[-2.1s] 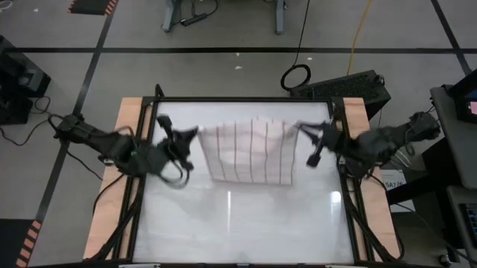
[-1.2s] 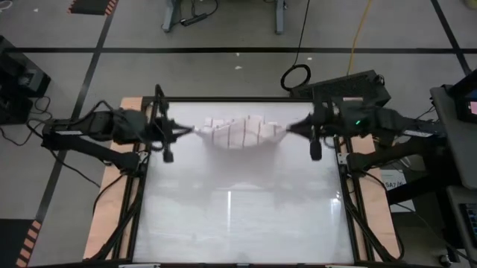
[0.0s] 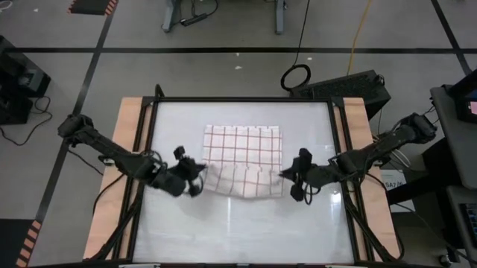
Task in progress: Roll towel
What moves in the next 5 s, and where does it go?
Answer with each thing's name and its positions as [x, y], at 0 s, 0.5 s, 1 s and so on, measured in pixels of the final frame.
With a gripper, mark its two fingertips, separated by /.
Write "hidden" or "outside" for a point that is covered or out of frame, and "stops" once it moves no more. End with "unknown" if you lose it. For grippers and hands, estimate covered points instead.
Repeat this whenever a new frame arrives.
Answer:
white towel with red checks: [243, 162] [246, 158] [249, 170] [249, 177] [249, 182] [249, 182] [249, 181] [251, 180] [253, 179] stops
robot's left gripper: [208, 167]/[208, 167] [209, 176]/[209, 176] [205, 195]/[205, 195] [202, 191]/[202, 191] [206, 163]/[206, 163] [204, 154]/[204, 154] [207, 153]/[207, 153] [206, 152]/[207, 152] [206, 146]/[210, 150] [218, 159]/[221, 161] [224, 184]/[224, 185]
robot's right gripper: [280, 175]/[280, 175] [286, 172]/[286, 172] [293, 196]/[293, 196] [293, 188]/[293, 188] [298, 172]/[298, 172] [298, 163]/[298, 163] [297, 161]/[297, 161] [294, 158]/[294, 157] [293, 158]/[299, 155] [297, 159]/[303, 153] [286, 161]/[287, 161]

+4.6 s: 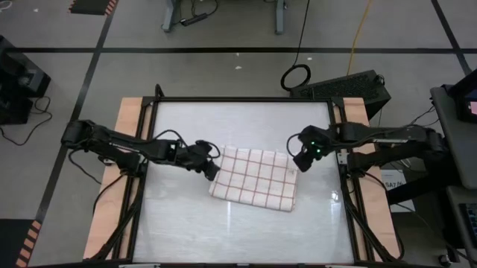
white towel with red checks: [256, 178] [256, 178] [254, 173] [246, 166] [238, 162] [237, 162] [241, 162] [245, 163] stops
robot's left gripper: [218, 166]/[220, 168] [224, 186]/[224, 186] [217, 176]/[217, 176] [212, 158]/[213, 159] [210, 151]/[211, 152] [218, 169]/[218, 170] [215, 177]/[216, 177] [215, 162]/[216, 163] [218, 161]/[219, 162] [217, 164]/[217, 165] [214, 182]/[215, 183]
robot's right gripper: [297, 162]/[302, 157] [287, 164]/[288, 164] [287, 167]/[287, 167] [276, 177]/[276, 177] [288, 165]/[288, 165] [277, 154]/[277, 154] [276, 163]/[277, 163] [282, 182]/[282, 182] [284, 191]/[284, 191] [295, 184]/[296, 182] [288, 190]/[288, 186]

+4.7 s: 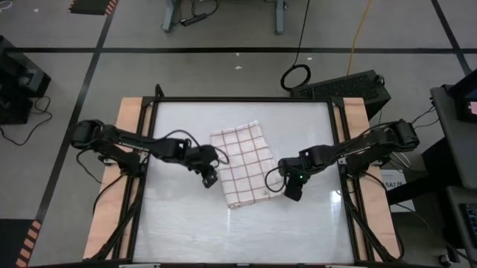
robot's left gripper: [216, 172]/[217, 173] [214, 184]/[215, 185] [227, 188]/[228, 190] [225, 201]/[221, 210] [232, 202]/[226, 209] [226, 197]/[222, 204] [228, 198]/[224, 206] [228, 197]/[224, 205] [229, 193]/[226, 201] [232, 189]/[229, 197] [232, 190]/[228, 198]
robot's right gripper: [292, 188]/[292, 186] [285, 190]/[285, 187] [284, 192]/[285, 190] [280, 197]/[281, 196] [281, 203]/[282, 202] [285, 188]/[283, 181] [290, 189]/[283, 179] [292, 192]/[283, 185] [284, 196]/[275, 189] [278, 197]/[270, 190] [288, 195]/[279, 188]

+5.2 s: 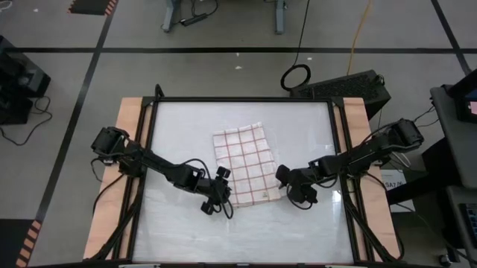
robot's left gripper: [231, 190]/[228, 198] [232, 190]/[228, 198] [232, 190]/[229, 198] [233, 189]/[230, 196] [235, 185]/[232, 193] [240, 181]/[238, 190] [220, 189]/[220, 198] [218, 197]/[217, 206] [225, 189]/[224, 197] stops
robot's right gripper: [289, 195]/[280, 189] [296, 192]/[285, 185] [285, 190]/[276, 185] [279, 195]/[271, 191] [274, 198]/[269, 194] [272, 199]/[271, 199] [269, 200]/[269, 199] [271, 199]/[269, 198] [275, 206]/[269, 200] [271, 206]/[268, 203] [268, 203]/[268, 203]

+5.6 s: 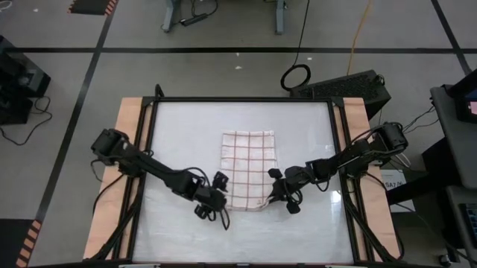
white towel with red checks: [248, 170] [249, 171] [249, 171] [249, 172] [249, 173] [249, 175] [252, 176] [254, 175] [254, 175] [256, 177] [257, 179]
robot's left gripper: [227, 191]/[220, 203] [231, 195]/[223, 205] [227, 199]/[218, 206] [230, 203]/[223, 208] [232, 203]/[231, 204] [231, 197]/[231, 197] [228, 198]/[228, 198] [228, 176]/[228, 177] [228, 185]/[228, 186] [229, 187]/[229, 188] [230, 190]/[230, 191]
robot's right gripper: [266, 202]/[266, 202] [267, 202]/[267, 201] [267, 201]/[267, 201] [267, 201]/[267, 201] [266, 201]/[266, 200] [268, 199]/[268, 199] [271, 197]/[271, 196] [272, 192]/[272, 192] [276, 192]/[276, 192] [278, 197]/[278, 197] [279, 197]/[279, 197]

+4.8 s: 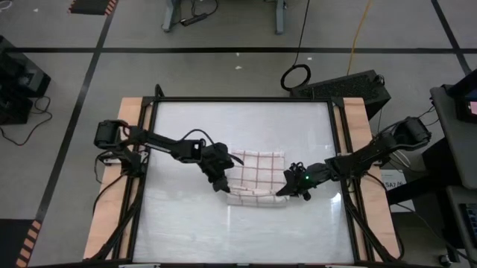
robot's left gripper: [227, 192]/[227, 192] [230, 193]/[230, 193] [230, 191]/[232, 194] [238, 184]/[240, 192] [236, 182]/[237, 193] [242, 190]/[242, 194] [237, 199]/[237, 200] [237, 197]/[237, 197] [232, 193]/[232, 194] [230, 192]/[230, 193] [228, 191]/[229, 191]
robot's right gripper: [278, 197]/[278, 197] [279, 197]/[279, 197] [281, 198]/[281, 198] [280, 198]/[280, 198] [280, 198]/[280, 198] [280, 198]/[280, 198] [278, 200]/[278, 200] [282, 201]/[285, 202] [280, 195]/[285, 196] [279, 197]/[284, 190] [274, 210]/[275, 194]

